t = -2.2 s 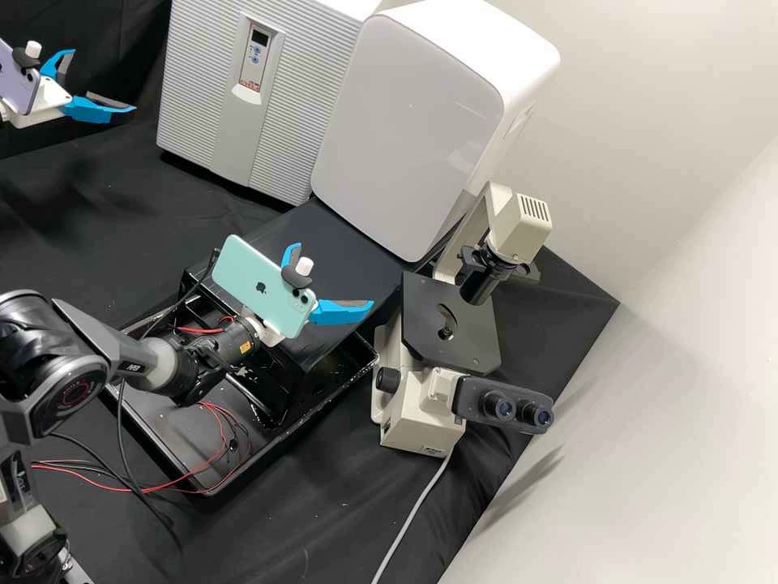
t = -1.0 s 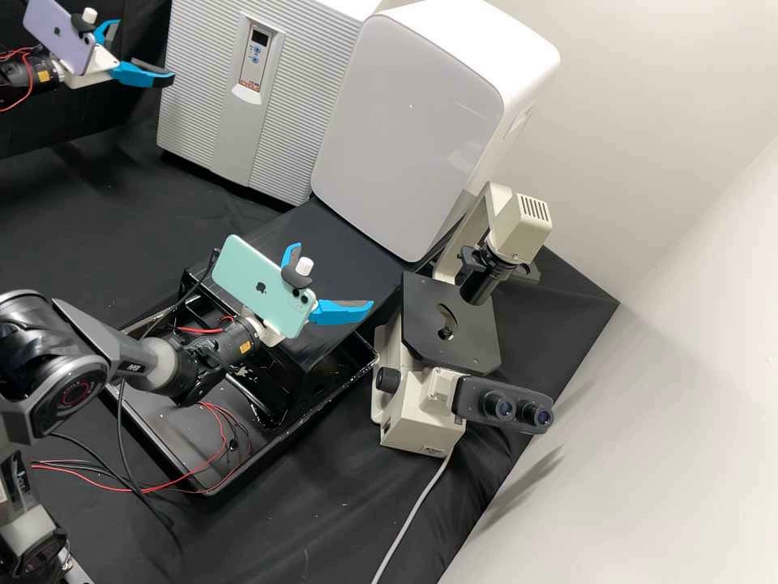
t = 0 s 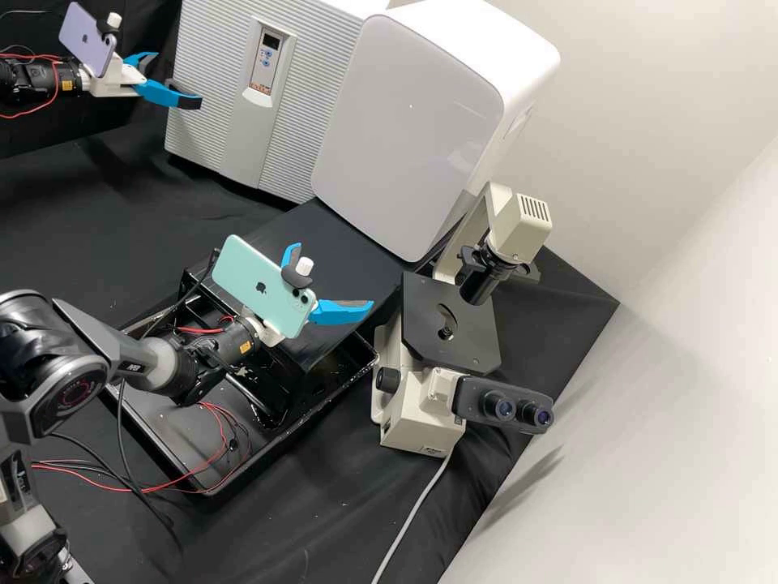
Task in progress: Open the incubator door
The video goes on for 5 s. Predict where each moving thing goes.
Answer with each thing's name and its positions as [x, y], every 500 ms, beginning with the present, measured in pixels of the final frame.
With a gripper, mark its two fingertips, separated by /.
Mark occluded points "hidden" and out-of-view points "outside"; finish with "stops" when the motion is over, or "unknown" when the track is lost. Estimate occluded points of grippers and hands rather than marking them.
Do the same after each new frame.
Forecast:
left gripper: [158, 54]/[201, 102] [139, 43]/[184, 86] [150, 43]/[194, 87] [162, 43]/[205, 88] [174, 44]/[215, 89] [168, 37]/[211, 80] [165, 37]/[209, 80] [168, 40]/[208, 81] [176, 43]/[208, 77] [176, 47]/[206, 76] [177, 47]/[202, 73]

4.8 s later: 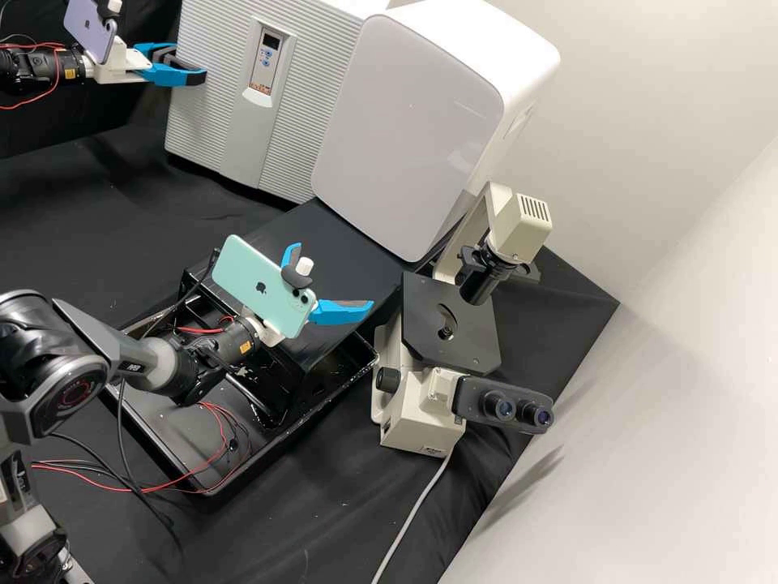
left gripper: [176, 47]/[205, 75] [177, 46]/[196, 68] [177, 42]/[192, 61] [177, 39]/[190, 55] [175, 39]/[188, 55] [167, 40]/[183, 57] [160, 41]/[178, 59] [158, 29]/[183, 55] [167, 18]/[203, 57] [171, 29]/[214, 72] [176, 32]/[220, 77]

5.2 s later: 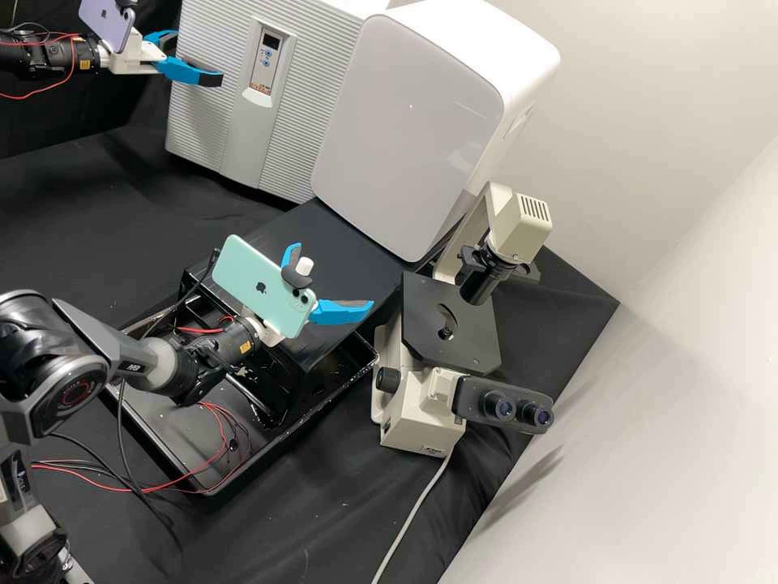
left gripper: [177, 33]/[222, 79] [177, 29]/[219, 77] [177, 31]/[217, 73] [177, 33]/[216, 70] [178, 35]/[216, 69] [179, 37]/[213, 68] [179, 38]/[210, 66] [179, 42]/[202, 64] stops

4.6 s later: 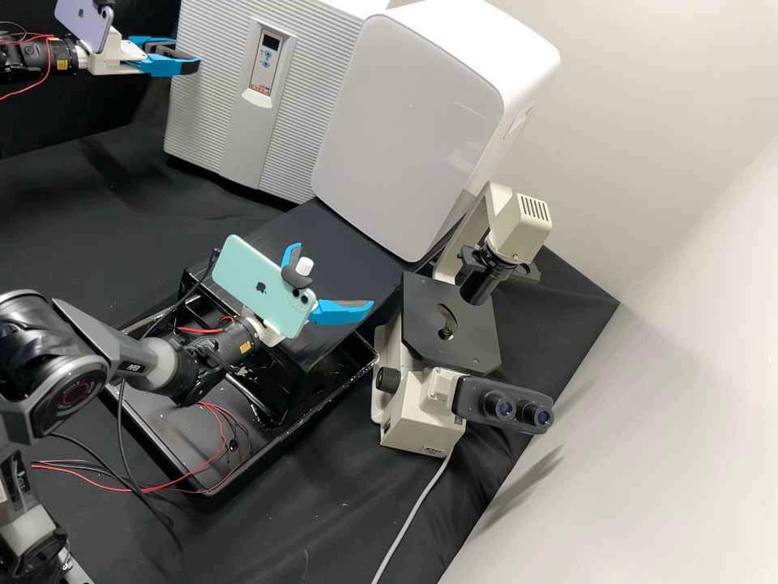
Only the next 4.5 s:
ribbed white incubator door: [258, 89] [257, 90] [255, 94] [259, 105] [262, 116] [285, 139] stops
left gripper: [177, 43]/[199, 63] [175, 45]/[196, 64] [171, 52]/[188, 71] [177, 80]/[188, 97] [184, 108]/[188, 124] [184, 123]/[181, 140] [181, 122]/[178, 138] [157, 72]/[165, 94] [104, 32]/[137, 63] [63, 17]/[115, 54]

